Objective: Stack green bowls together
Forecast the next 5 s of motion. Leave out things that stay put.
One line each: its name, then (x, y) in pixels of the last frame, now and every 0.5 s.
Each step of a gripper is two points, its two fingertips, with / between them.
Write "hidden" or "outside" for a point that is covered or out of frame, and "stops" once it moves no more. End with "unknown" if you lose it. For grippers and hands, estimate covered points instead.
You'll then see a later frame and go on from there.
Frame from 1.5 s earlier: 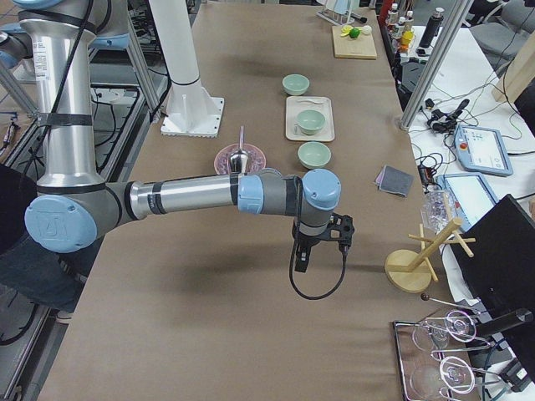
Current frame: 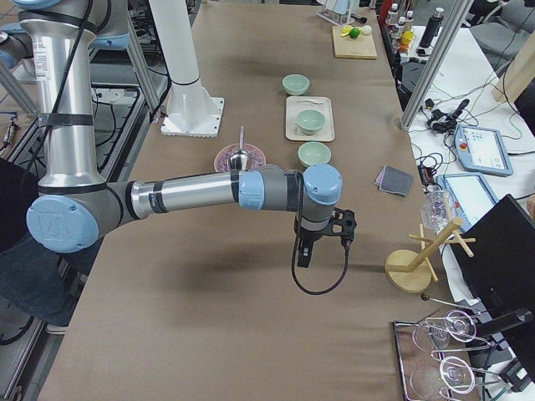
robot's left gripper: outside outside outside outside outside outside (314, 4)/(315, 10) (313, 45)/(311, 51) (301, 72)/(298, 78) (297, 79)/(297, 80) (300, 66)/(300, 66)
robot's right gripper: (306, 233)/(302, 261) (306, 233)/(302, 261) (306, 233)/(303, 261) (306, 233)/(303, 261) (305, 233)/(302, 261) (308, 231)/(305, 259) (321, 215)/(318, 242) (327, 196)/(327, 221) (328, 182)/(328, 206) (328, 179)/(328, 202) (328, 174)/(329, 196)

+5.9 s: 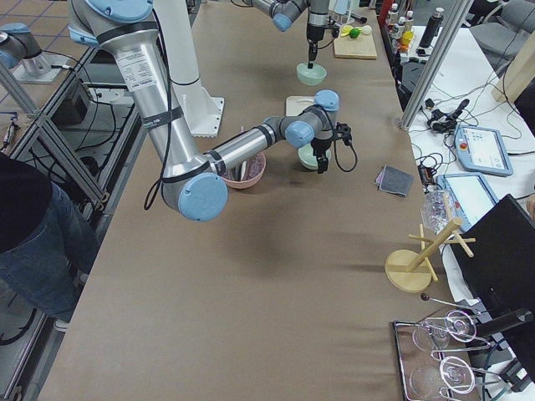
light green bowl: (311, 74) (311, 75) (310, 77) (308, 82) (311, 94) (312, 106) (311, 112) (311, 116) stops
light green bowl: (314, 155) (314, 155) (317, 153) (327, 147) (333, 144) (336, 142) (336, 140) (337, 137) (334, 128) (326, 114) (317, 114)
robot's left gripper: (309, 68)/(309, 68) (309, 69)/(309, 69) (309, 69)/(309, 69) (306, 74)/(306, 74) (309, 88)/(309, 89) (310, 102)/(310, 102) (309, 105)/(309, 105) (308, 104)/(309, 108) (314, 89)/(315, 95) (317, 55)/(319, 59) (318, 41)/(319, 44)
robot's right gripper: (316, 156)/(320, 173) (316, 159)/(320, 174) (314, 166)/(315, 168) (327, 160)/(327, 161) (334, 158)/(334, 159) (335, 156)/(335, 157) (336, 154)/(336, 155) (336, 153)/(336, 154) (337, 144)/(337, 145) (324, 125)/(324, 126) (318, 123)/(318, 123)

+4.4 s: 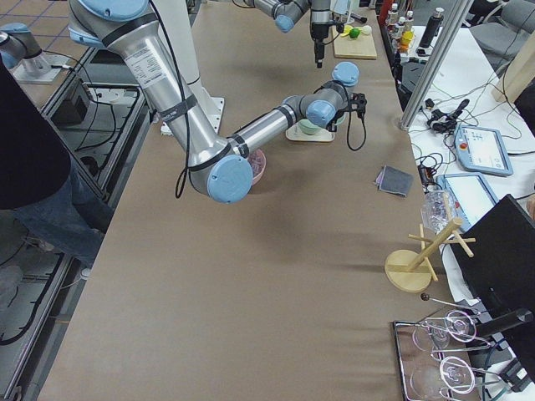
light green bowl: (329, 114) (320, 114) (313, 115) stops
robot's left gripper: (316, 65)/(318, 70) (318, 41)/(319, 45) (318, 41)/(319, 44) (318, 41)/(319, 44) (318, 41)/(319, 44) (318, 41)/(319, 45) (324, 31)/(326, 36) (330, 12)/(330, 20) (323, 2)/(322, 11) outside/(314, 6) outside/(307, 2)
robot's right gripper: (329, 129)/(329, 130) (319, 122)/(319, 123) (315, 124)/(315, 125) (315, 125)/(315, 126) (316, 116)/(317, 127) (319, 109)/(320, 126) (325, 103)/(324, 121) (336, 133)/(337, 151) (341, 190)/(346, 212) (327, 231)/(328, 258) (315, 248)/(315, 276)

